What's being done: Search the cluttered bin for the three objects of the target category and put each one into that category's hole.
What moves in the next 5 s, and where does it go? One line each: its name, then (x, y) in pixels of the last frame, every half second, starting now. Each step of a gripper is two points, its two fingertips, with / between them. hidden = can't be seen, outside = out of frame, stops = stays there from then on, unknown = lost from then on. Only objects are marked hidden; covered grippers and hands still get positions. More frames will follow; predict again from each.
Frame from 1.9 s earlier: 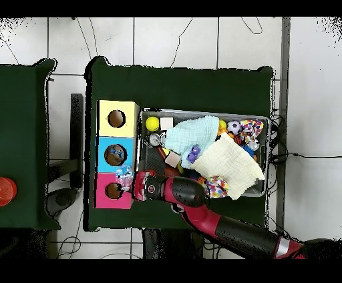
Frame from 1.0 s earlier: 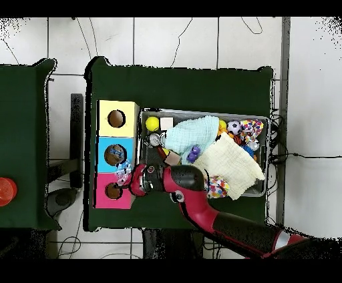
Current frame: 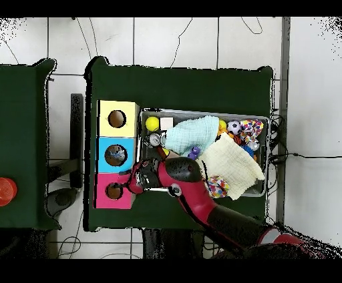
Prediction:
gripper: (120, 178)/(117, 187) (121, 177)/(118, 187) (137, 188)/(136, 199) (149, 206)/(151, 218) (171, 215)/(175, 225) (189, 200)/(193, 209) (205, 199)/(210, 208) (220, 199)/(226, 210) (215, 176)/(220, 186) (215, 170)/(219, 179) (231, 174)/(234, 184)

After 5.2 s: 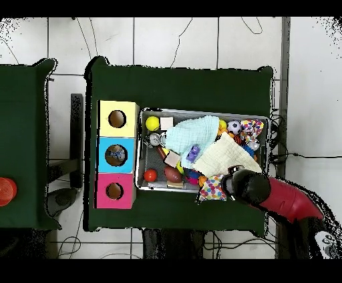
cream cloth: (228, 165) (228, 165) (228, 166) (228, 167) (228, 167) (224, 162) (212, 161) (189, 153) (178, 147) (187, 148) (191, 151)
gripper: (236, 173)/(239, 184) (233, 174)/(236, 183) (232, 175)/(234, 179) (234, 178)/(234, 178) (233, 176)/(233, 176) (238, 175)/(238, 175) (230, 173)/(230, 173) (203, 161)/(203, 161) (194, 156)/(194, 156) (200, 157)/(200, 157) (201, 165)/(201, 165)

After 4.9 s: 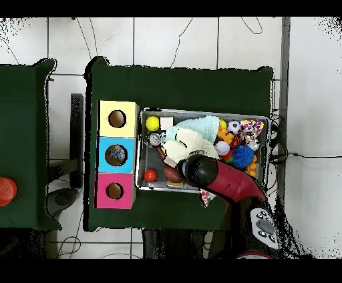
gripper: (201, 164)/(201, 164) (201, 161)/(203, 171) (202, 162)/(205, 172) (204, 169)/(206, 180) (210, 175)/(212, 187) (232, 176)/(234, 187) (254, 178)/(255, 189) (250, 173)/(253, 183) (247, 172)/(249, 182) (249, 170)/(250, 180) (248, 167)/(248, 177)

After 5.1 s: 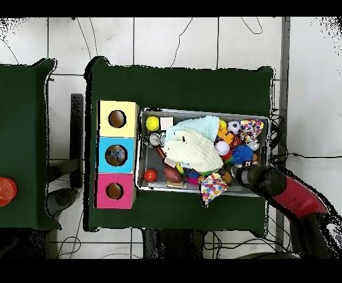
gripper: (247, 167)/(248, 177) (245, 166)/(246, 176) (240, 168)/(241, 178) (240, 167)/(241, 177) (236, 164)/(238, 173) (236, 156)/(238, 166) (230, 154)/(233, 164) (231, 151)/(233, 163) (236, 146)/(238, 157) (243, 144)/(245, 154) (243, 151)/(245, 162)

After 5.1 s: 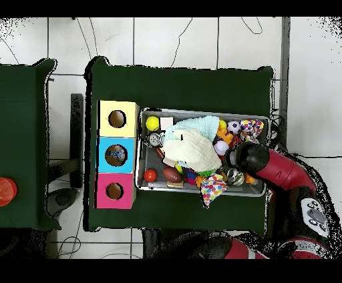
gripper: (243, 152)/(245, 162) (253, 157)/(256, 167) (264, 153)/(266, 163) (268, 148)/(269, 158) (267, 146)/(269, 156) (257, 138)/(258, 148) (253, 138)/(254, 148) (254, 136)/(254, 145) (254, 140)/(254, 140) (253, 141)/(253, 141) (239, 147)/(239, 147)

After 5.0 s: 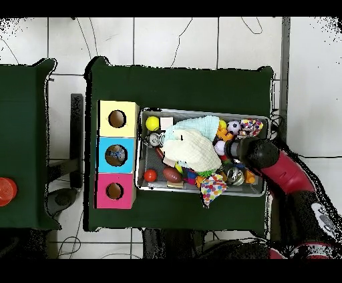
white baseball: (221, 148) hidden hidden (236, 147) stops
gripper: (239, 147)/(239, 147) (216, 152)/(216, 152) (220, 154)/(220, 154) (239, 160)/(239, 160) (255, 157)/(255, 157) (260, 151)/(260, 151) (262, 151)/(262, 151) (271, 141)/(271, 141) (279, 126)/(279, 126) (275, 118)/(276, 128) (275, 118)/(275, 128)

